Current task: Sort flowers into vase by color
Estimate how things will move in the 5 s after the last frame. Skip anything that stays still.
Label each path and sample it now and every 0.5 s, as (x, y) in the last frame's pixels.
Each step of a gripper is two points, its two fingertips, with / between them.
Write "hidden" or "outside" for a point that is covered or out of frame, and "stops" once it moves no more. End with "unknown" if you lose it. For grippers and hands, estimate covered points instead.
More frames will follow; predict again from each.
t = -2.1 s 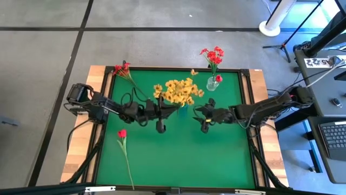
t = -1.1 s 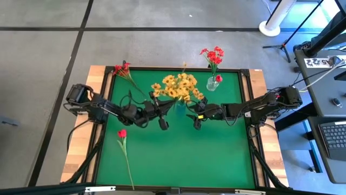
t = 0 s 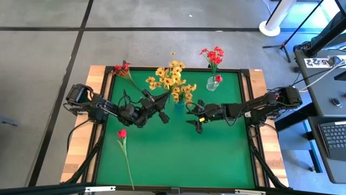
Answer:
orange daisy bunch: (168, 82) (165, 102) (167, 109) (170, 112) (173, 115) (180, 117) (188, 119) (196, 117) (202, 114) (206, 107) (200, 105)
robot's left gripper: (169, 93)/(169, 93) (167, 108)/(167, 108) (177, 99)/(177, 99) (175, 117)/(175, 117) (174, 124)/(174, 124) (182, 128)/(182, 128) (181, 128)/(181, 128) (164, 123)/(167, 126) (174, 128)/(176, 131) (178, 129)/(179, 132) (177, 128)/(178, 132)
robot's right gripper: (185, 120)/(187, 113) (187, 121)/(188, 114) (186, 123)/(187, 116) (187, 130)/(186, 123) (186, 131)/(184, 121) (181, 128)/(181, 121) (181, 125)/(181, 125) (192, 113)/(192, 112) (193, 108)/(193, 108) (193, 101)/(193, 101) (188, 98)/(188, 97)

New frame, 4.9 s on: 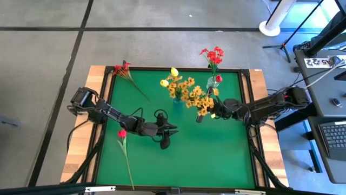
orange daisy bunch: (200, 105) (198, 105) (197, 105) (197, 105) (197, 105) (197, 105) (197, 105) (196, 105) (196, 105) (194, 105) (193, 102)
robot's left gripper: (177, 128)/(178, 132) (177, 128)/(178, 131) (168, 107)/(170, 110) (168, 101)/(169, 104) (167, 99)/(170, 106) (172, 94)/(176, 102) (174, 93)/(178, 101) (178, 92)/(181, 99) (177, 92)/(180, 97) (177, 95)/(179, 99) (178, 102)/(179, 104)

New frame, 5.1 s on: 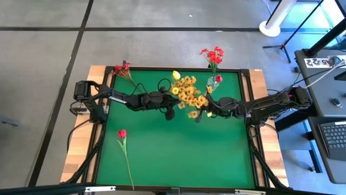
orange daisy bunch: (193, 102) (192, 103) (192, 104) (192, 105) (191, 105) (191, 106) (191, 106) (191, 103) (191, 102) (192, 103) (188, 107)
blue glass vase: (180, 102) (181, 104) (181, 105) (181, 105) (181, 105) (181, 105) (181, 105) (182, 108) (182, 110) stops
robot's left gripper: (179, 103)/(179, 105) (179, 105)/(179, 106) (179, 106)/(179, 107) (171, 100)/(173, 103) (171, 93)/(173, 97) (172, 83)/(174, 85) (179, 90)/(180, 92) (182, 101)/(183, 104) (182, 105)/(183, 108) stops
robot's right gripper: (186, 98)/(186, 97) (186, 99)/(186, 99) (187, 99)/(187, 99) (187, 100)/(187, 100) (186, 101)/(186, 101) (186, 102)/(186, 102) (186, 101)/(186, 101) (186, 102)/(186, 102) (186, 104)/(186, 104) (187, 106)/(187, 106) (184, 109)/(185, 107)

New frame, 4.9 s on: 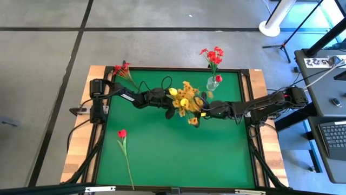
orange daisy bunch: (190, 106) (177, 112) (195, 105) stops
robot's left gripper: (182, 105)/(182, 108) (181, 106)/(182, 109) (180, 106)/(181, 109) (175, 108)/(176, 111) (161, 103)/(163, 105) (145, 130)/(147, 132) (129, 149)/(132, 150) (119, 152)/(123, 153) (123, 151)/(126, 152) (120, 148)/(124, 149) (125, 143)/(125, 143)
robot's right gripper: (185, 108)/(185, 107) (185, 114)/(187, 106) (192, 112)/(194, 102) (200, 112)/(202, 102) (206, 111)/(208, 102) stops

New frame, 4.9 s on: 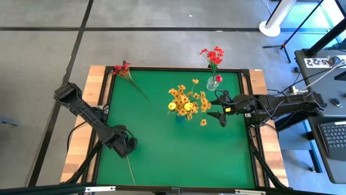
red tulip: (126, 152) (128, 144) (143, 125) (164, 109) (185, 103) (198, 105) (200, 104) (214, 94) (224, 76) (214, 74) (219, 64)
robot's left gripper: (123, 144)/(125, 144) (129, 136)/(129, 136) (147, 121)/(147, 121) (162, 108)/(162, 108) (187, 107)/(187, 107) (198, 106)/(198, 106) (199, 108)/(199, 108) (194, 108)/(194, 113) (163, 88)/(166, 96) (150, 92)/(155, 96) (155, 100)/(158, 105)
robot's right gripper: (207, 113)/(209, 103) (208, 113)/(210, 103) (216, 111)/(214, 101) (209, 120)/(203, 107) (206, 118)/(200, 105) (201, 118)/(196, 106) (197, 114)/(196, 110) (206, 107)/(206, 107) (222, 81)/(222, 81) (222, 77)/(222, 77) (217, 68)/(217, 68)

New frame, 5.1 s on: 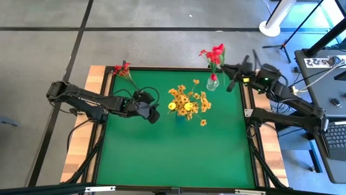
red tulip: (221, 61) (228, 59) (229, 58) (219, 62) (215, 65) (212, 68) stops
red flower sprig: (128, 77) (128, 77) (128, 77) (128, 77) (128, 77) (128, 77) (128, 77) (128, 77) (130, 76) (136, 71) (142, 66)
robot's left gripper: (155, 100)/(159, 105) (160, 101)/(163, 106) (161, 101)/(164, 106) (161, 101)/(164, 106) (160, 101)/(163, 106) (142, 97)/(147, 98) (135, 85)/(141, 84) (135, 87)/(140, 85) (133, 88)/(137, 87) (136, 88)/(137, 87) (142, 82)/(142, 82)
robot's right gripper: (221, 66)/(221, 65) (226, 63)/(227, 62) (227, 61)/(227, 61) (219, 64)/(219, 63) (216, 70)/(220, 66) (221, 79)/(225, 72) (233, 86)/(233, 77) (236, 90)/(234, 81) (236, 91)/(234, 82) (235, 91)/(233, 82) (238, 89)/(236, 79)

